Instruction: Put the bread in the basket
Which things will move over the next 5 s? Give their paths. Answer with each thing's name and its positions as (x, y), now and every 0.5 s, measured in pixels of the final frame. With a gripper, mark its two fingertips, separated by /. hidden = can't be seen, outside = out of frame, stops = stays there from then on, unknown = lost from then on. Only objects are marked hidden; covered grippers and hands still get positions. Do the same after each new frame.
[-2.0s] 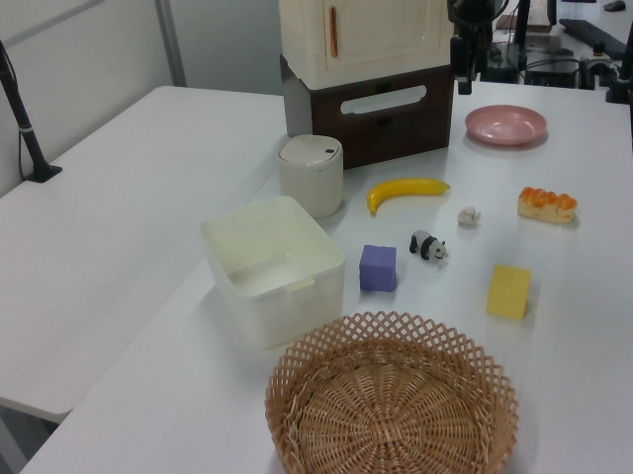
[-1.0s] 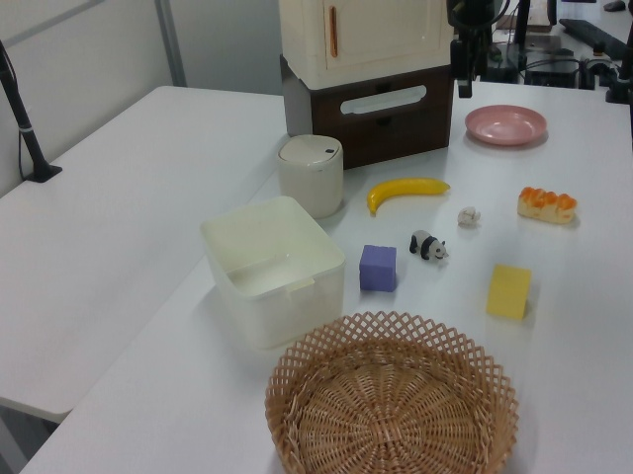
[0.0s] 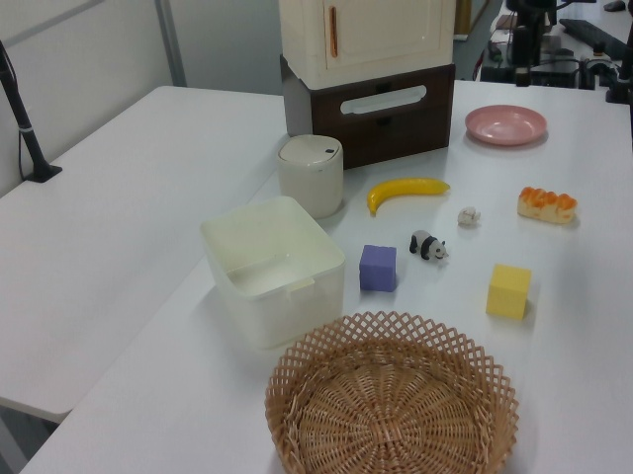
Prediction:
orange-topped bread loaf: (547, 205) (547, 205) (547, 205) (547, 205) (547, 205) (547, 205) (546, 194) (543, 144) (531, 96) (496, 84) (467, 91)
gripper: (532, 65)/(522, 86) (550, 70)/(540, 91) (544, 124)/(533, 147) (550, 160)/(539, 184) (556, 181)/(546, 207) (555, 197)/(549, 217) (552, 197)/(548, 210) (549, 142)/(544, 156) (549, 93)/(545, 105) (494, 80)/(492, 92) (475, 88)/(473, 100)

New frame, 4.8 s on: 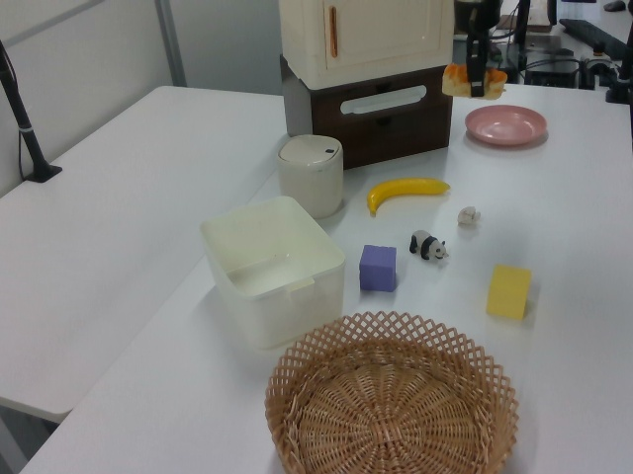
orange-topped bread loaf: (474, 82) (461, 99) (442, 130) (450, 201) (463, 263) (443, 322) (432, 368) (435, 382) stops
gripper: (480, 83)/(478, 95) (466, 100)/(466, 113) (444, 128)/(450, 142) (449, 197)/(466, 215) (461, 255)/(488, 279) (440, 296)/(468, 325) (423, 352)/(451, 386) (422, 369)/(456, 414) (411, 336)/(447, 384) (437, 190)/(468, 228) (467, 93)/(484, 118)

